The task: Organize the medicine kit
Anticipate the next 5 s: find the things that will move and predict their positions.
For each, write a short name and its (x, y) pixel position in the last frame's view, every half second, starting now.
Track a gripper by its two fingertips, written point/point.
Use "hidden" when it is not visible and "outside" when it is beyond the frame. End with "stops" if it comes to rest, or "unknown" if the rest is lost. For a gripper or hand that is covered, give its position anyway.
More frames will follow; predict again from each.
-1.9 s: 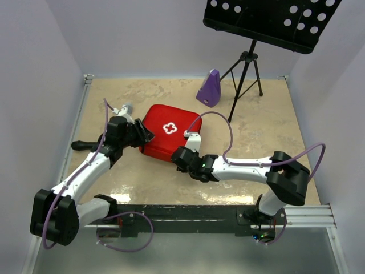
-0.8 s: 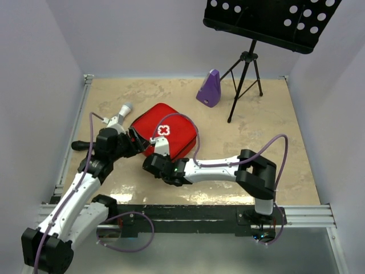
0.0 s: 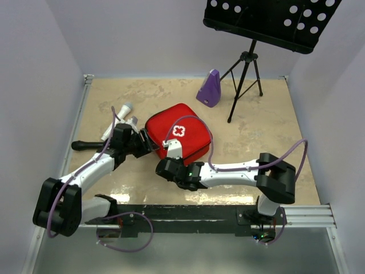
red first aid case: (179, 135) (184, 137) (183, 137) (180, 136) (186, 137) (187, 138) (180, 137) (174, 135) (175, 135) (175, 134) (170, 133)
robot's left gripper: (151, 150)/(158, 147) (153, 142)/(160, 139) (145, 143)/(156, 138) (149, 149)/(161, 145) (159, 148)/(165, 146) (161, 146)/(166, 144) (147, 132)/(155, 128) (143, 136)/(154, 131) (159, 138)/(168, 134) (160, 132)/(167, 128) (140, 133)/(152, 128)
robot's right gripper: (169, 169)/(170, 169) (182, 174)/(183, 174) (175, 172)/(175, 172) (160, 168)/(160, 168) (170, 170)/(170, 170) (190, 169)/(190, 169) (183, 171)/(183, 171) (159, 165)/(159, 165) (171, 169)/(171, 169) (189, 169)/(190, 169) (175, 168)/(175, 168)

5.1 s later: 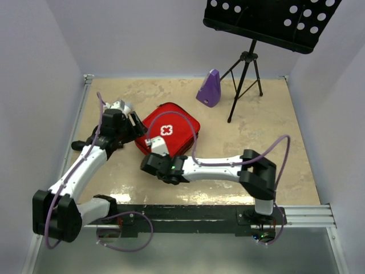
red first aid case: (167, 133) (162, 135) (165, 133) (176, 133) (183, 133) (184, 139) (180, 140) (181, 140) (184, 139) (185, 137) (180, 135)
robot's left gripper: (136, 135)/(148, 130) (133, 157)/(145, 151) (141, 150)/(148, 147) (151, 144)/(154, 142) (157, 140)/(159, 139) (134, 131)/(145, 126) (141, 153)/(152, 147) (151, 146)/(153, 145) (156, 140)/(156, 140) (156, 132)/(156, 132) (130, 124)/(145, 116)
robot's right gripper: (163, 167)/(163, 167) (155, 169)/(155, 169) (159, 168)/(159, 168) (172, 168)/(172, 168) (184, 164)/(184, 164) (171, 170)/(172, 170) (161, 168)/(161, 168) (162, 168)/(162, 168) (186, 169)/(187, 169) (199, 170)/(199, 170) (176, 172)/(177, 172)

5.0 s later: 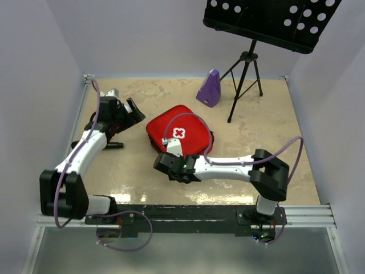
red first aid case: (180, 135) (177, 134) (180, 134) (185, 134) (184, 134) (175, 133) (177, 132) (177, 131) (176, 130) (170, 130) (166, 128)
robot's left gripper: (130, 125)/(145, 117) (148, 153)/(162, 147) (154, 143)/(162, 139) (163, 138)/(163, 137) (161, 137)/(163, 135) (135, 141)/(147, 135) (149, 149)/(158, 144) (155, 145)/(161, 142) (152, 139)/(158, 137) (141, 135)/(148, 129) (142, 141)/(154, 136)
robot's right gripper: (174, 171)/(175, 171) (168, 168)/(168, 168) (172, 170)/(173, 170) (180, 170)/(181, 170) (183, 171)/(183, 170) (160, 166)/(160, 166) (158, 166)/(158, 166) (172, 165)/(172, 165) (198, 159)/(198, 159) (189, 158)/(189, 158) (175, 161)/(175, 161)

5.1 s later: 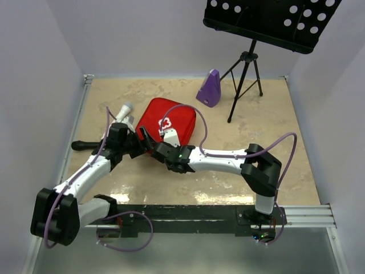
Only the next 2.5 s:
red first aid case: (165, 128) (169, 128) (175, 129) (177, 129) (173, 128) (173, 128)
robot's left gripper: (147, 150)/(159, 145) (152, 147)/(161, 143) (151, 142)/(156, 139) (152, 141)/(156, 138) (137, 138)/(147, 132) (122, 136)/(139, 131)
robot's right gripper: (174, 161)/(174, 161) (177, 161)/(177, 161) (184, 161)/(184, 161) (187, 161)/(187, 161) (190, 163)/(205, 161) (194, 144)/(209, 144)

